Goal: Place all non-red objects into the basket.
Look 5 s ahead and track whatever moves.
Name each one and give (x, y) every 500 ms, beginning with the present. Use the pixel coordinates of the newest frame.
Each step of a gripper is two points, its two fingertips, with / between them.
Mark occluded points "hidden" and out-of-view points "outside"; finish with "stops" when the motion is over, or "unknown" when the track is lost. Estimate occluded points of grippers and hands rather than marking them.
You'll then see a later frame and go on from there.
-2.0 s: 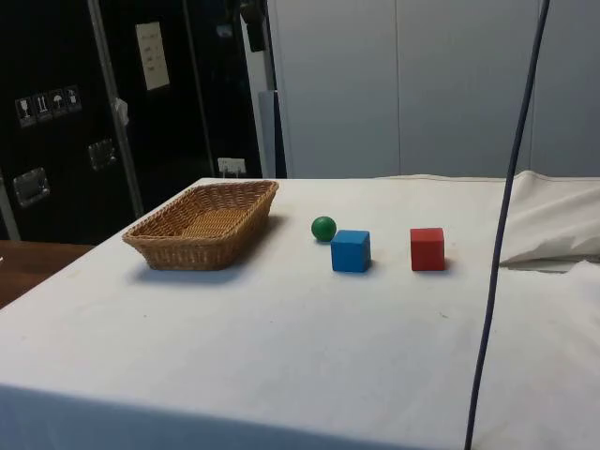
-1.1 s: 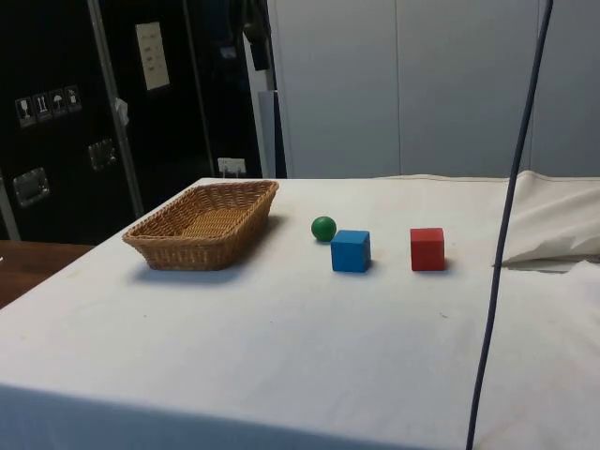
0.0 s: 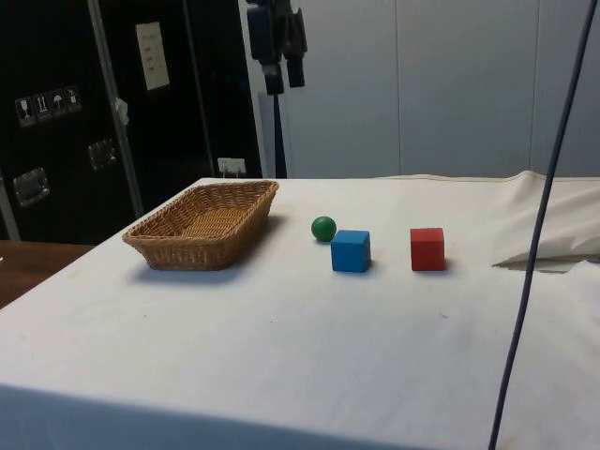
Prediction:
black robot gripper: (276, 92)/(297, 84) (292, 104)/(312, 96) (300, 119)/(319, 109) (308, 133)/(325, 123) (316, 148)/(332, 137) (321, 166)/(336, 153) (327, 175)/(340, 161) (335, 188)/(345, 172) (340, 201)/(351, 183) (344, 209)/(358, 191) (343, 222)/(361, 202)

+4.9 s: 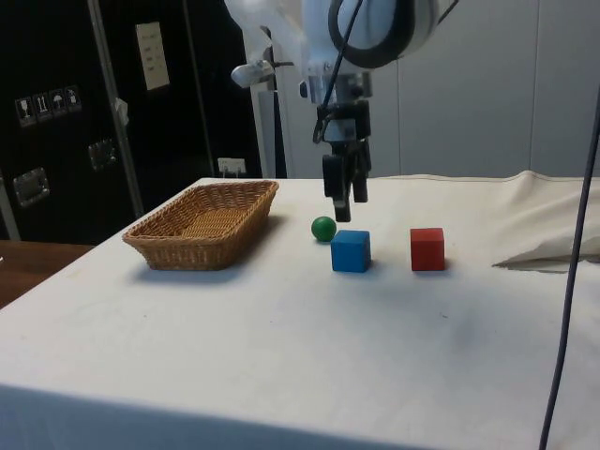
blue cube: (351, 251) (351, 251) (351, 251) (351, 251) (351, 251) (352, 249) (348, 225) (345, 202) (338, 181) (332, 159) (310, 146)
black robot gripper: (343, 219)/(361, 200) (340, 234)/(359, 214) (341, 248)/(358, 226) (342, 260)/(358, 237) (342, 260)/(358, 237) (346, 262)/(357, 242) (342, 237)/(354, 218) (338, 213)/(350, 195) (332, 191)/(344, 175) (325, 169)/(337, 154) (303, 156)/(315, 142)

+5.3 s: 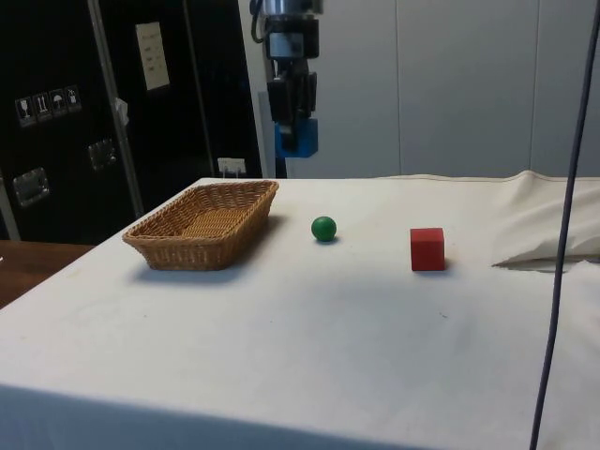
blue cube: (296, 138) (270, 143) (247, 148) (237, 158) (228, 168) (222, 177) (222, 187) (221, 202) (220, 210) stops
black robot gripper: (290, 149)/(302, 135) (263, 153)/(276, 139) (239, 158)/(254, 143) (229, 168)/(245, 153) (219, 178)/(236, 162) (213, 186)/(231, 170) (212, 196)/(230, 180) (210, 207)/(230, 190) (207, 206)/(232, 190) (205, 198)/(232, 186) (216, 179)/(242, 166)

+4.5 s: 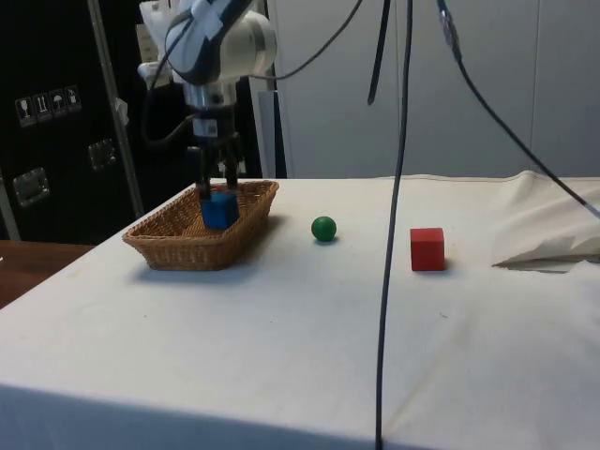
black robot gripper: (205, 198)/(232, 186) (216, 179)/(242, 166) (226, 160)/(251, 146) (236, 142)/(261, 127) (257, 147)/(276, 134) (280, 153)/(295, 141) (303, 161)/(314, 149) (317, 179)/(326, 164) (320, 193)/(329, 177) (320, 209)/(329, 194) (318, 223)/(327, 207)

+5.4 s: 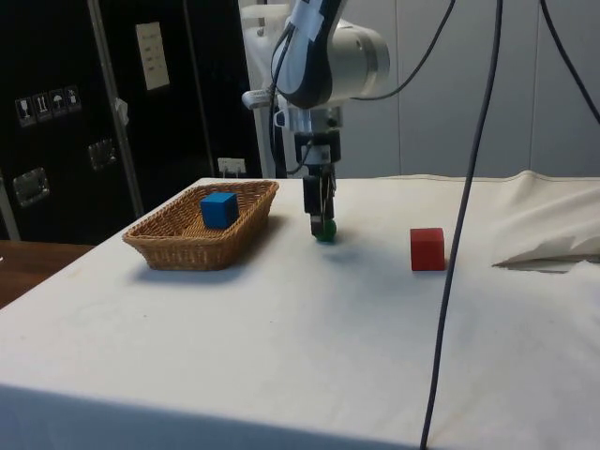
green ball: (323, 229) (323, 229) (323, 229) (323, 229) (323, 229) (322, 231) (321, 229) (318, 222) (312, 198) (306, 170) (289, 161)
black robot gripper: (318, 233)/(328, 217) (320, 240)/(329, 222) (322, 245)/(330, 227) (322, 245)/(330, 227) (322, 245)/(329, 227) (322, 245)/(325, 230) (322, 243)/(322, 229) (318, 236)/(320, 223) (312, 212)/(315, 199) (306, 185)/(308, 172) (288, 175)/(292, 163)

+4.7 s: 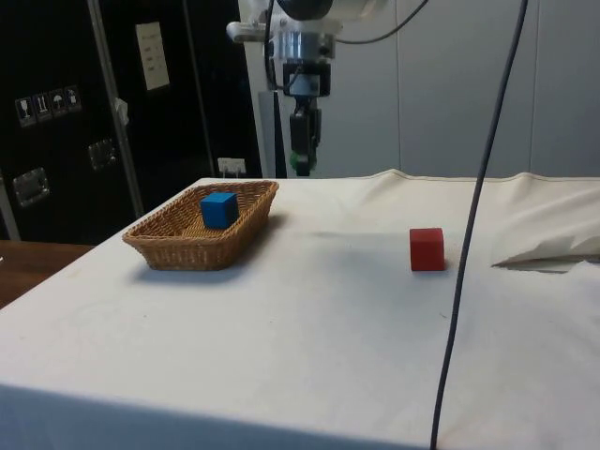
green ball: (303, 159) (279, 163) (255, 169) (228, 187) (208, 204) (203, 216) (201, 228) (200, 239) stops
black robot gripper: (303, 173)/(306, 161) (279, 177)/(282, 164) (254, 183)/(258, 170) (226, 203)/(231, 188) (206, 221)/(213, 204) (196, 226)/(209, 211) (190, 229)/(208, 216) (184, 232)/(207, 220) (189, 206)/(212, 197) (195, 181)/(217, 174) (204, 166)/(224, 160)

